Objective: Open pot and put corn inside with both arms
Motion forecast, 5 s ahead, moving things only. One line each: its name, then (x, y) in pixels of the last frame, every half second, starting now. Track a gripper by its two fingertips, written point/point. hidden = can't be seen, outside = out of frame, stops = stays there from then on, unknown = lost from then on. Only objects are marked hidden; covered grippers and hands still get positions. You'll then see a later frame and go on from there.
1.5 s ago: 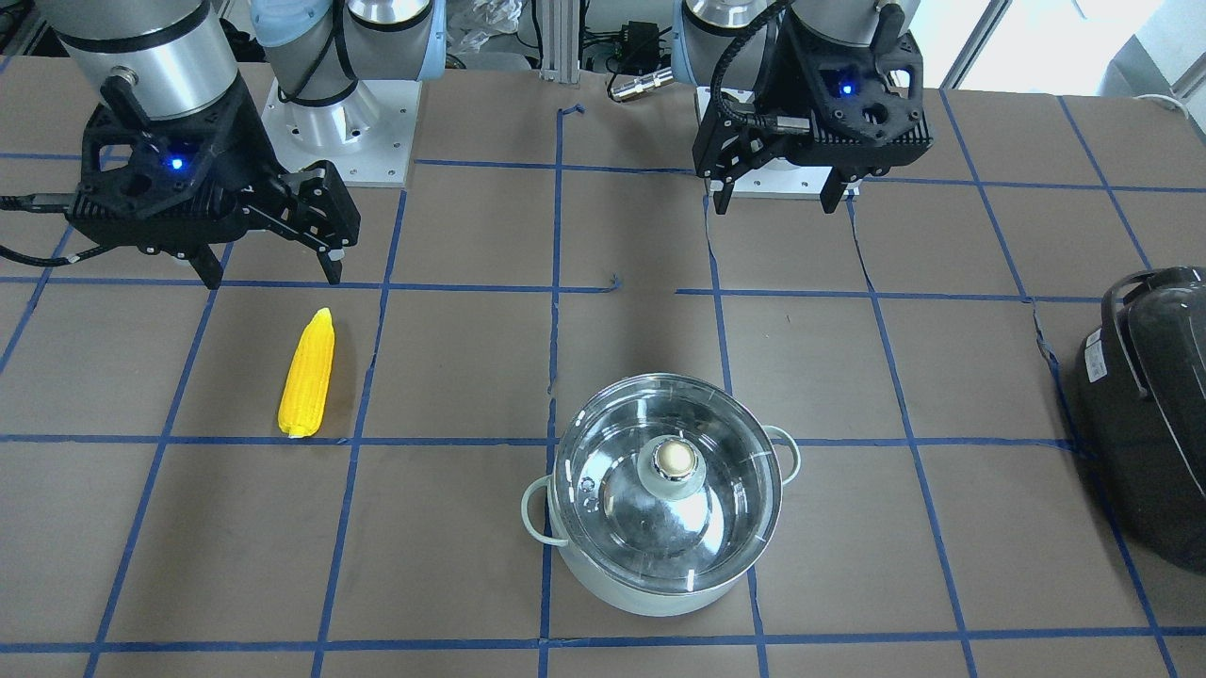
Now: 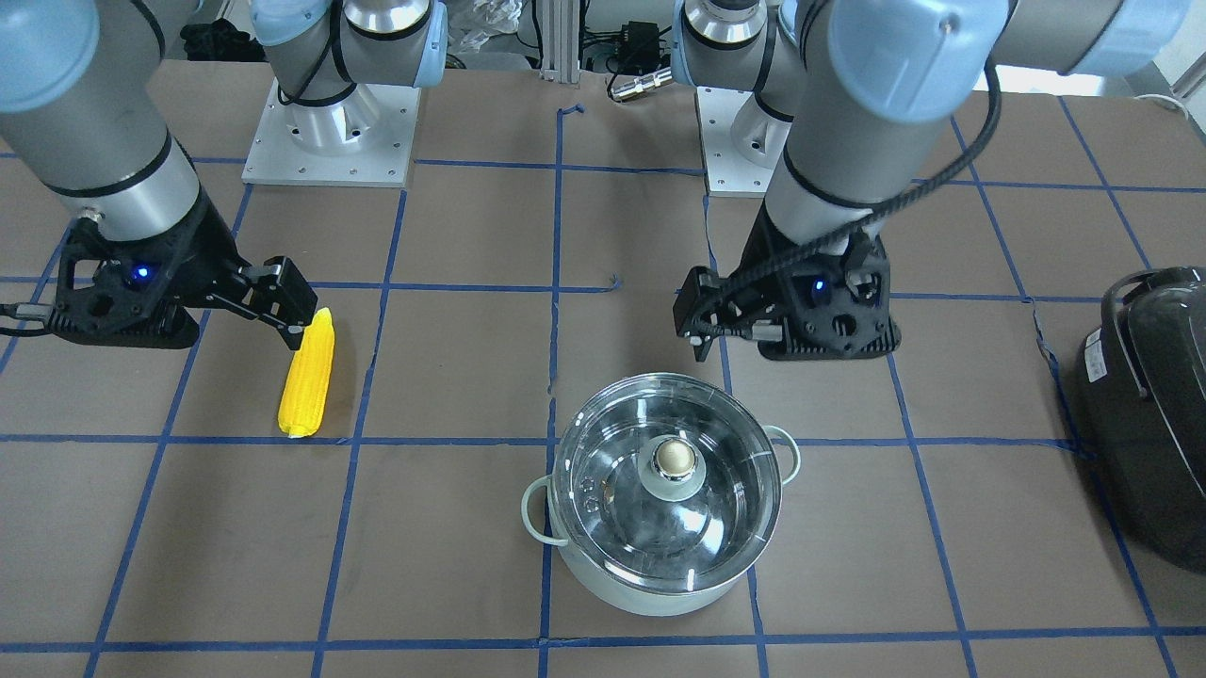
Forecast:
yellow corn cob: (307, 375) (307, 375) (307, 375) (308, 376) (313, 394) (318, 411) (359, 430) (558, 454) (622, 468) (667, 479) (675, 489)
glass pot lid: (667, 480) (667, 480) (667, 480) (676, 480) (768, 483) (861, 486) (931, 484) (901, 465) stops
robot's left gripper: (795, 349)/(701, 352) (740, 448)/(654, 449) (719, 465)/(647, 466) (697, 467)/(652, 467) (777, 465)/(728, 463) (926, 455)/(879, 446) (957, 476)/(915, 465) (926, 461)/(889, 450) (955, 456)/(890, 434) (985, 390)/(905, 366) (957, 267)/(866, 255)
robot's right gripper: (299, 341)/(202, 337) (320, 373)/(246, 365) (339, 385)/(272, 377) (338, 395)/(272, 390) (320, 398)/(287, 396) (309, 413)/(278, 413) (371, 457)/(333, 459) (577, 479)/(539, 480) (672, 501)/(635, 501) (704, 508)/(662, 509) (720, 507)/(649, 508)

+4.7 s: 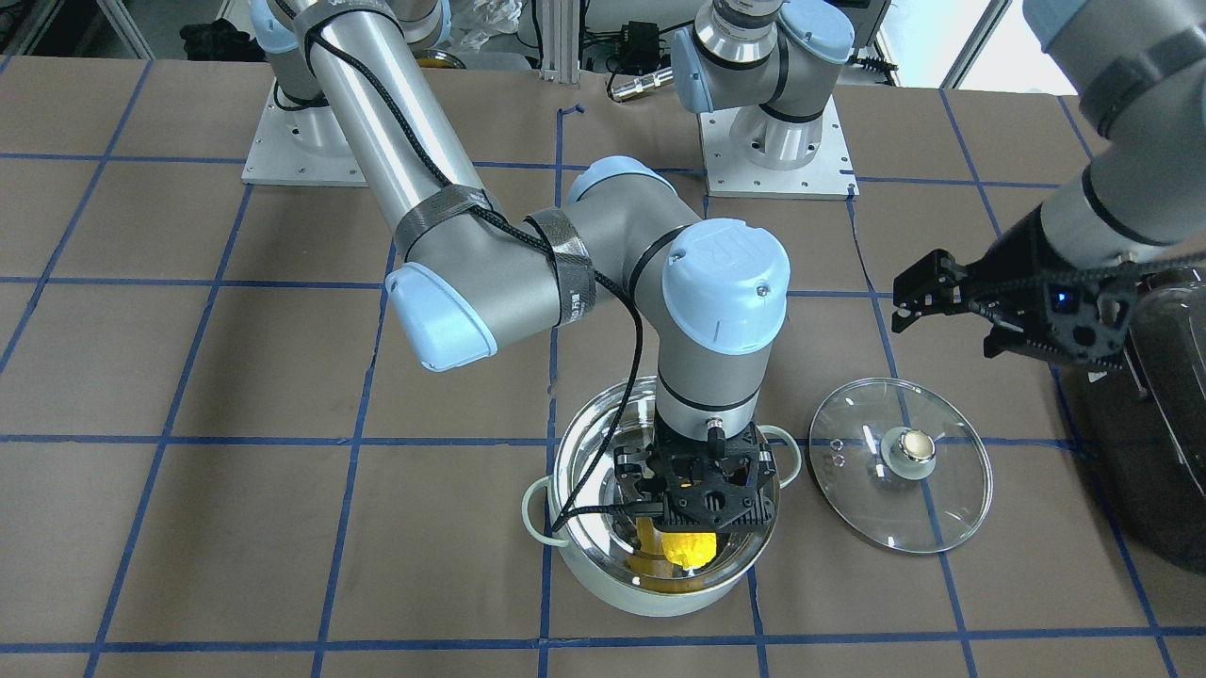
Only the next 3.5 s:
robot's left gripper: (980, 350)/(896, 328) (931, 247)/(839, 238) (870, 245)/(775, 244) (869, 267)/(772, 266) stops
robot's right gripper: (707, 509)/(662, 509) (725, 504)/(642, 505) (621, 478)/(527, 483) (409, 376)/(309, 378) (353, 261)/(250, 259) (341, 228)/(237, 229) stops

